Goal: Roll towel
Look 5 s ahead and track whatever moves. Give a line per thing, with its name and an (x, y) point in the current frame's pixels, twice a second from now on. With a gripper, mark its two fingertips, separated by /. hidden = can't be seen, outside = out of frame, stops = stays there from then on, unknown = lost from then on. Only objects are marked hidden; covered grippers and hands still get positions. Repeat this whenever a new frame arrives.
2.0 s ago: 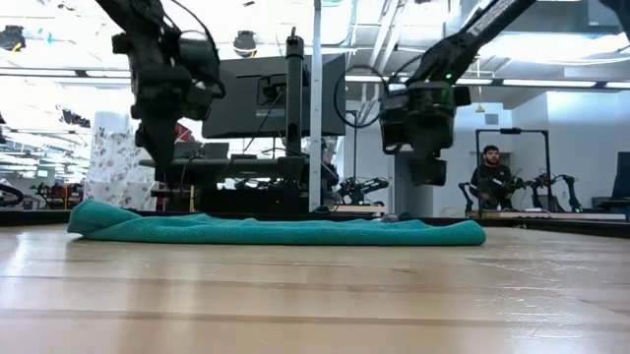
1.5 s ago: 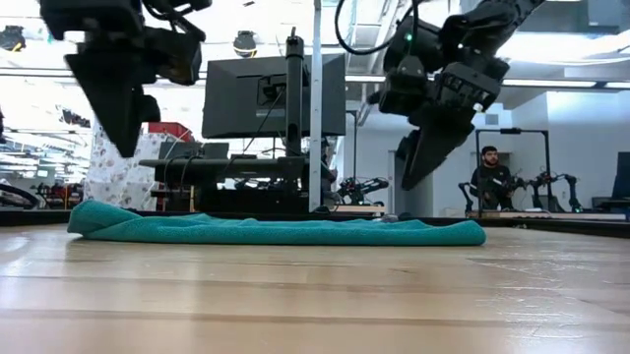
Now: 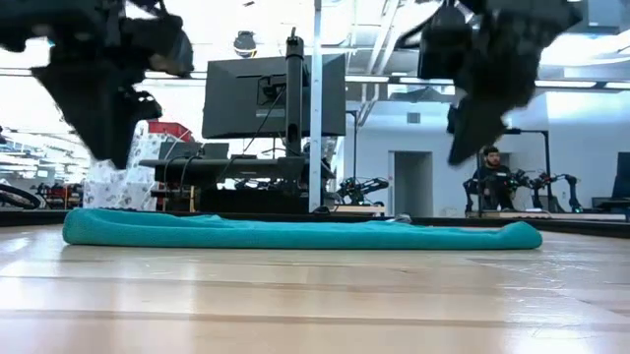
teal towel: (300, 232) (300, 232) (300, 232) (297, 232) (311, 233) (311, 233) (309, 233) (306, 233) (301, 235) (294, 238) (289, 240)
robot's left gripper: (124, 166)/(109, 158) (179, 179)/(177, 178) (148, 230)/(144, 230) (111, 236)/(104, 237) (163, 166)/(160, 157) (153, 208)/(145, 200) (115, 245)/(105, 245) (126, 214)/(118, 208) (140, 213)/(132, 202) (56, 242)/(26, 224) (143, 160)/(139, 146)
robot's right gripper: (457, 146)/(451, 161) (425, 182)/(428, 188) (427, 248)/(425, 247) (448, 256)/(443, 254) (414, 195)/(410, 198) (432, 230)/(424, 230) (445, 265)/(437, 260) (438, 256)/(430, 253) (424, 228)/(420, 229) (486, 246)/(474, 247) (468, 141)/(469, 155)

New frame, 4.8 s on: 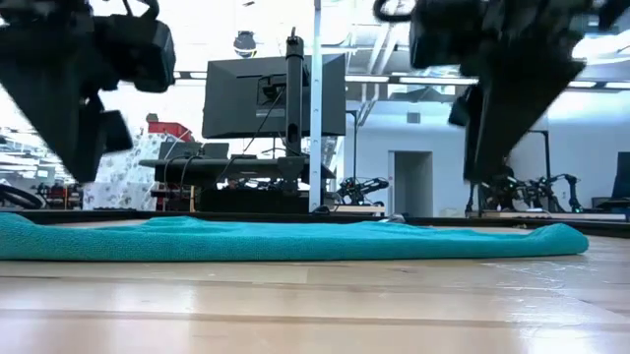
teal towel: (289, 240) (289, 240) (289, 240) (291, 242) (307, 242) (304, 243) (295, 246) (288, 249) (282, 253) (276, 257) (293, 253)
robot's left gripper: (89, 177)/(72, 152) (176, 192)/(178, 190) (166, 236)/(168, 237) (132, 221)/(139, 221) (167, 169)/(171, 165) (204, 196)/(205, 197) (197, 228)/(197, 230) (181, 219)/(179, 220) (136, 233)/(135, 235) (108, 238)/(110, 237) (152, 183)/(152, 180)
robot's right gripper: (487, 167)/(475, 179) (482, 192)/(497, 206) (469, 244)/(488, 258) (494, 242)/(504, 247) (455, 181)/(465, 193) (377, 204)/(396, 227) (411, 230)/(432, 261) (442, 207)/(458, 221) (469, 247)/(482, 252) (469, 250)/(474, 251) (409, 172)/(418, 184)

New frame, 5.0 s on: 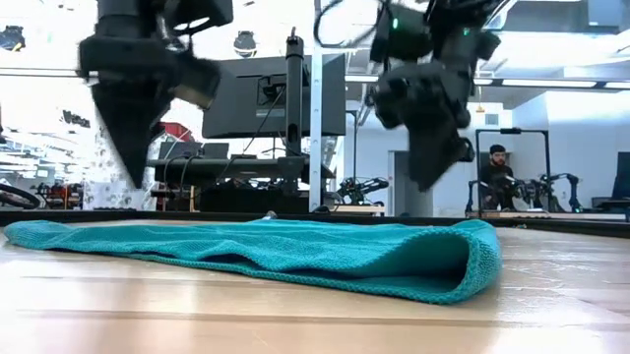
teal towel: (293, 253) (295, 254) (302, 257) (303, 258) (305, 258) (321, 249) stops
robot's left gripper: (141, 187)/(141, 184) (214, 203)/(217, 204) (196, 212)/(199, 213) (175, 201)/(175, 199) (141, 244)/(137, 247) (139, 242)/(136, 242) (165, 169)/(162, 162) (218, 140)/(214, 129) (172, 58)/(134, 30) (64, 134)/outside (95, 231)/(41, 264)
robot's right gripper: (415, 178)/(423, 189) (417, 239)/(432, 252) (420, 182)/(434, 204) (447, 197)/(456, 198) (449, 249)/(454, 248) (422, 225)/(424, 225) (429, 137)/(430, 149) outside/(438, 30) outside outside/(541, 1) outside/(596, 19)

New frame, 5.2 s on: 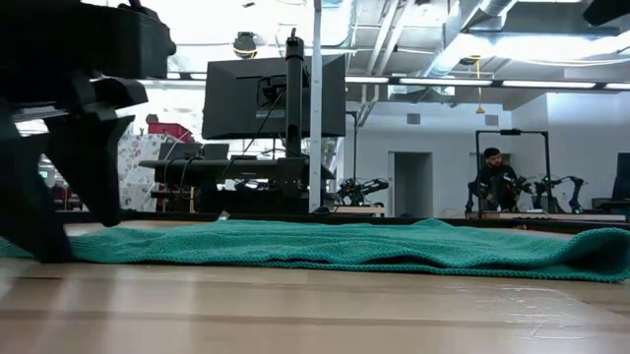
teal towel: (325, 247) (325, 247) (325, 247) (324, 246) (323, 246) (323, 246) (311, 264) (311, 172) (311, 198) (311, 223) (311, 244)
robot's left gripper: (120, 229)/(83, 262) (130, 233)/(100, 266) (128, 234)/(98, 267) (136, 225)/(111, 258) (124, 236)/(91, 272) (61, 276)/(58, 278) outside outside outside outside outside
robot's right gripper: outside/(591, 21) outside/(578, 109) (570, 287)/(519, 236) (543, 286)/(509, 245) (545, 286)/(518, 256) (585, 286)/(583, 284) outside outside outside outside (610, 234)/(610, 234)

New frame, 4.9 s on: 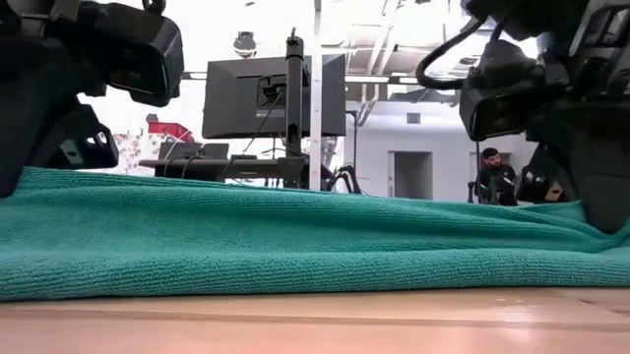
teal towel: (311, 244) (312, 249) stops
robot's left gripper: outside outside (13, 207)/outside (50, 116)/(34, 93) outside (29, 220)/(19, 217) (46, 192)/(35, 178) (40, 232)/(18, 220) outside outside (10, 195)/(10, 195)
robot's right gripper: (612, 233)/(612, 233) (588, 233)/(585, 236) (531, 208)/(526, 227) (500, 117)/(491, 143) (531, 214)/(519, 233) (473, 213)/(469, 227) (482, 170)/(473, 189) (478, 173)/(470, 190) (478, 174)/(470, 191) (483, 178)/(475, 195) (493, 186)/(484, 201)

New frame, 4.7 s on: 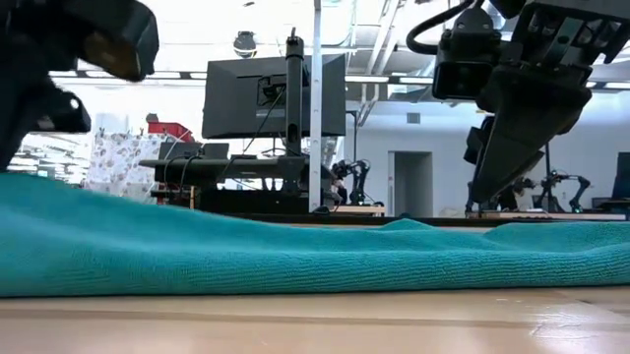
robot's left gripper: outside (11, 201)/(11, 201) outside outside outside outside outside outside outside outside outside
robot's right gripper: (485, 180)/(476, 196) (494, 186)/(484, 201) (564, 167)/(535, 188) (569, 247)/(566, 247) (571, 256)/(571, 256) (573, 243)/(573, 243) (541, 200)/(535, 203) outside/(539, 102) outside/(535, 158) (612, 287)/(517, 236) (547, 285)/(483, 237)

